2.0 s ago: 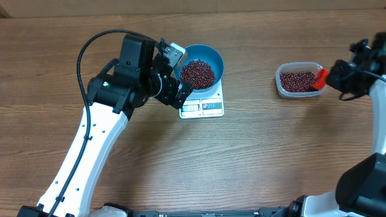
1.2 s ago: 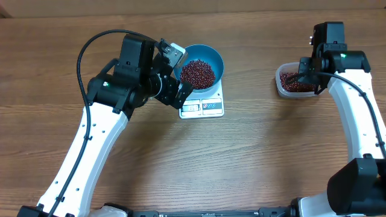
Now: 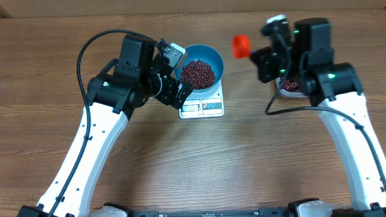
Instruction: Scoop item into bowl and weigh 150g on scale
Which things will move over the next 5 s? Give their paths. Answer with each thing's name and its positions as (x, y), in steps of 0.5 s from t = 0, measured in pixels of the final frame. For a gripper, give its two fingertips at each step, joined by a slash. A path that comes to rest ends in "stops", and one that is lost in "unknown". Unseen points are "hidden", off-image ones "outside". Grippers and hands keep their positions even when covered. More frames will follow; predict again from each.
red scoop with blue handle: (246, 49) (206, 60) (206, 63) (209, 60) (207, 64) (206, 68) (201, 72) (204, 70) (209, 63) (211, 58) (211, 58)
robot's right gripper: (253, 56)/(253, 56) (216, 65)/(216, 65) (214, 68)/(214, 68) (215, 64)/(215, 64) (216, 67)/(216, 67) (213, 72)/(213, 72) (207, 75)/(207, 75) (213, 71)/(213, 71) (218, 65)/(218, 65) (221, 62)/(221, 62) (221, 62)/(221, 62)

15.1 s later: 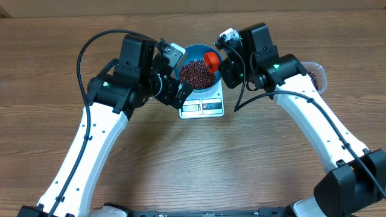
red scoop with blue handle: (215, 63) (215, 63) (211, 66) (212, 65) (212, 65) (213, 67) (217, 67) (258, 64) (314, 60) hidden hidden
robot's right gripper: (222, 67)/(222, 67) (222, 67)/(222, 67) (220, 69)/(220, 69) (220, 69)/(220, 69) (220, 69)/(220, 69) (221, 70)/(221, 70) (221, 72)/(221, 72) (270, 58)/(270, 58) (317, 67)/(317, 67) (314, 72)/(314, 72) (306, 70)/(306, 70)

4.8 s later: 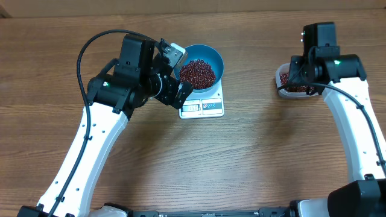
red scoop with blue handle: hidden (303, 77) (296, 90) stops
robot's right gripper: (303, 70)/(303, 70) (305, 79)/(305, 79) (299, 98)/(306, 106) (299, 97)/(318, 116) (250, 101)/(278, 95) (248, 105)/(275, 95) (248, 105)/(276, 95) (258, 119)/(288, 106) (252, 132)/(281, 115) (253, 133)/(283, 118) (254, 133)/(284, 118)

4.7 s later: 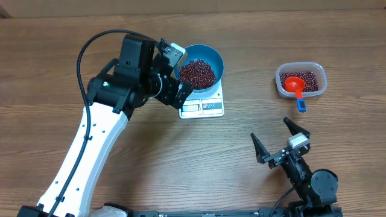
robot's left gripper: (165, 73)/(192, 89) (165, 73)/(192, 89) (165, 73)/(192, 89) (162, 79)/(189, 96) (110, 113)/(148, 128) (115, 128)/(146, 132) (119, 123)/(147, 127) (108, 128)/(136, 125) stops

